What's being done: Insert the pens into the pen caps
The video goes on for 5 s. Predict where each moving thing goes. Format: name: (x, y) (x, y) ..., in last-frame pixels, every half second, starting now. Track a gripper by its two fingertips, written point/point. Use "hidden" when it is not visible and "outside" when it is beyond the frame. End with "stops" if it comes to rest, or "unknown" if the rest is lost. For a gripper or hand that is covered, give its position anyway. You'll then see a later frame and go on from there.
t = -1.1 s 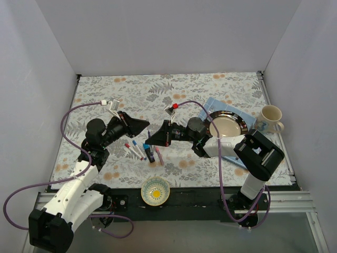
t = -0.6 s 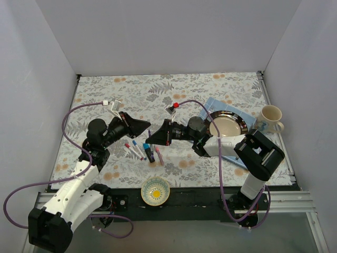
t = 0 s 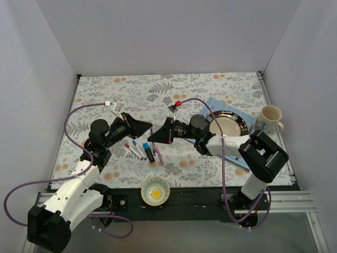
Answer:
purple pen: (153, 140) (155, 132) (160, 122) (160, 115) (157, 116) (155, 116) (156, 117) (159, 117) (162, 116) (162, 114) (159, 113)
robot's left gripper: (151, 124)/(152, 124) (154, 127)/(156, 128) (155, 129)/(159, 133) (162, 130)/(163, 134) (165, 132)/(165, 133) (163, 134)/(163, 135) (163, 135)/(163, 136) (164, 136)/(165, 137) (166, 131)/(167, 132) (163, 128)/(163, 129) (160, 127)/(161, 128)
robot's right gripper: (148, 138)/(148, 138) (150, 132)/(150, 132) (156, 119)/(156, 119) (154, 116)/(154, 116) (150, 122)/(152, 116) (149, 114)/(155, 106) (148, 103)/(152, 96) (155, 106)/(155, 106) (159, 104)/(160, 103) (159, 104)/(160, 103) (156, 106)/(156, 105)

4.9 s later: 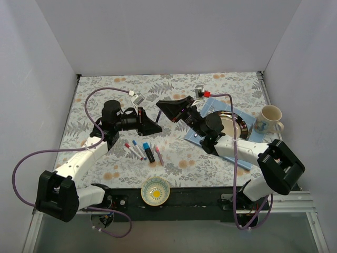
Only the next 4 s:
purple pen: (160, 113) (146, 118) (128, 134) (123, 156) stops
robot's left gripper: (161, 126)/(162, 127) (151, 118)/(152, 119) (126, 140)/(128, 139) (124, 158)/(126, 156) (121, 131)/(135, 119) (139, 112)/(151, 117) (144, 114)/(153, 123) stops
robot's right gripper: (156, 105)/(157, 105) (150, 119)/(156, 114) (167, 124)/(176, 119) (168, 125)/(177, 120) (167, 127)/(178, 121) (179, 116)/(194, 110) stops

